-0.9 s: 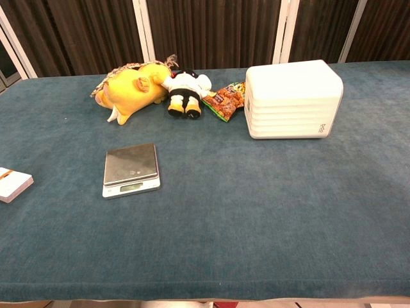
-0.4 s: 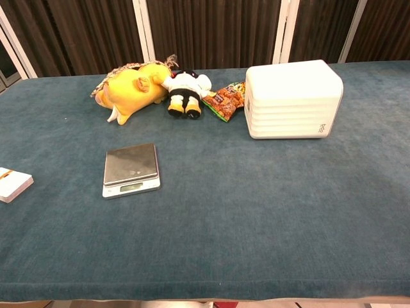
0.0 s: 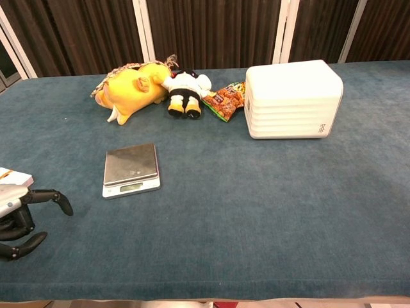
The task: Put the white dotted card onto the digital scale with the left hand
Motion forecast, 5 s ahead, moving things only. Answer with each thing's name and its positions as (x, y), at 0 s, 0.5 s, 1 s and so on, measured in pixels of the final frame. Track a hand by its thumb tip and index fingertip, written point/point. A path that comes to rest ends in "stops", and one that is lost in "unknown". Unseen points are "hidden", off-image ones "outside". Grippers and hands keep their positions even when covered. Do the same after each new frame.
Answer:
left robot hand: (45, 234)/(70, 214) (76, 205)/(100, 184) (82, 209)/(105, 190) (82, 210)/(106, 192) (84, 211)/(108, 192) (87, 211)/(111, 192) (74, 196)/(99, 166) (19, 175)/(41, 133) (5, 188)/(16, 157) (0, 196)/(12, 168) (0, 199)/(18, 171)

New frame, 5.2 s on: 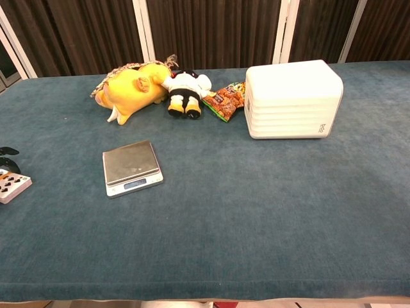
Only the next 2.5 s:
deck of playing cards with rubber band: (4, 185) (10, 172) (56, 159) (115, 153) (124, 156) (129, 158)
left robot hand: (0, 200)/(19, 173) (3, 188)/(24, 161) (49, 175)/(68, 147) (110, 167)/(125, 140) (117, 169)/(134, 139) (115, 165)/(136, 126)

